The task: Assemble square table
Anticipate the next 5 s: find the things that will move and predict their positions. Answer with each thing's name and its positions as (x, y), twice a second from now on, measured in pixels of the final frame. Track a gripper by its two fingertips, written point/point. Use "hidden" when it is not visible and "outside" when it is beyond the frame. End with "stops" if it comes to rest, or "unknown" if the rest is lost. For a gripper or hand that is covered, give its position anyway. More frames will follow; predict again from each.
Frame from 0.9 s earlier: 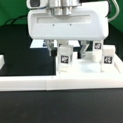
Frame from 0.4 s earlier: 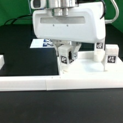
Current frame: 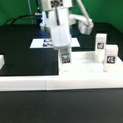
white table leg with tags: (66, 59) (68, 59) (68, 59) (69, 59) (69, 59) (68, 59) (68, 59) stops
gripper: (65, 56)/(66, 59) (69, 56)/(66, 60) (65, 55)/(77, 59) (62, 59)/(85, 60) (66, 60)/(76, 61) (68, 60)/(72, 63) (71, 60)/(70, 64) (65, 59)/(77, 64) (58, 60)/(83, 60) (64, 60)/(74, 61) (67, 59)/(70, 63)

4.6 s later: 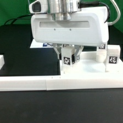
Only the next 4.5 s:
gripper: (64, 60)/(73, 61) (70, 59)/(70, 63) (72, 59)/(68, 63) (72, 55)/(78, 62) (63, 57)/(81, 61) (66, 58)/(76, 60) (69, 58)/(71, 61) (74, 58)/(69, 63) (75, 57)/(66, 64) (85, 35)/(73, 41)

